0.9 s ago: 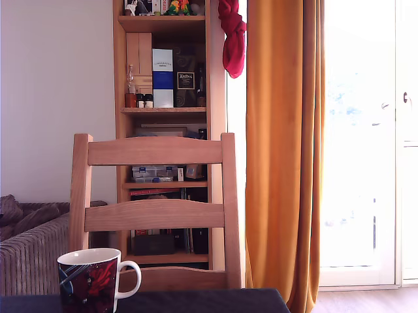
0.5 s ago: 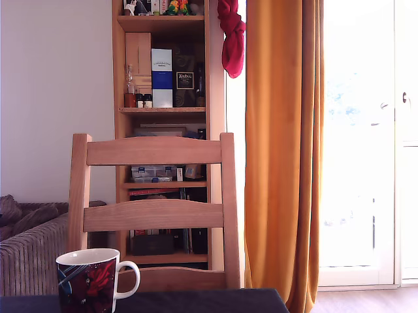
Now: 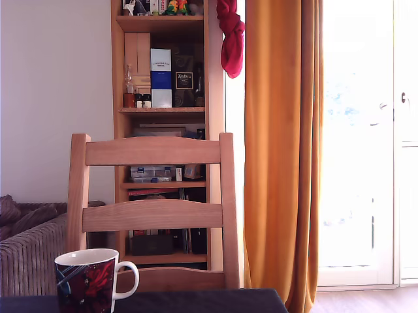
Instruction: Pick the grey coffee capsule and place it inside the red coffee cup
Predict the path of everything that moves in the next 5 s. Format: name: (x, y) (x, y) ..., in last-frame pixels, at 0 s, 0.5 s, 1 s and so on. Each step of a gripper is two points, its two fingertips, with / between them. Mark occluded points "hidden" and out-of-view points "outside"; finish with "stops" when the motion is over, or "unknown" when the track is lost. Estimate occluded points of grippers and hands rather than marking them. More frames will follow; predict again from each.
gripper: outside outside outside outside/(5, 279) outside outside outside outside outside outside outside

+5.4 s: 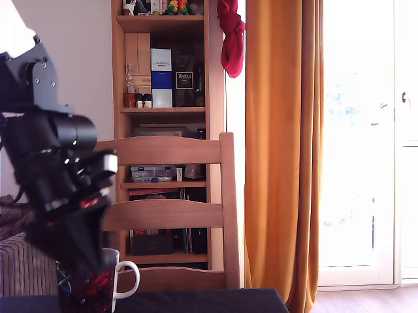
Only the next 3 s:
grey coffee capsule: (106, 260) (114, 224) (97, 233) hidden hidden hidden hidden
gripper: (81, 289)/(97, 284) (99, 241)/(114, 240) (77, 247)/(94, 248) (65, 252)/(86, 253) (80, 172)/(81, 172) (49, 119)/(49, 119) (15, 122)/(16, 122)

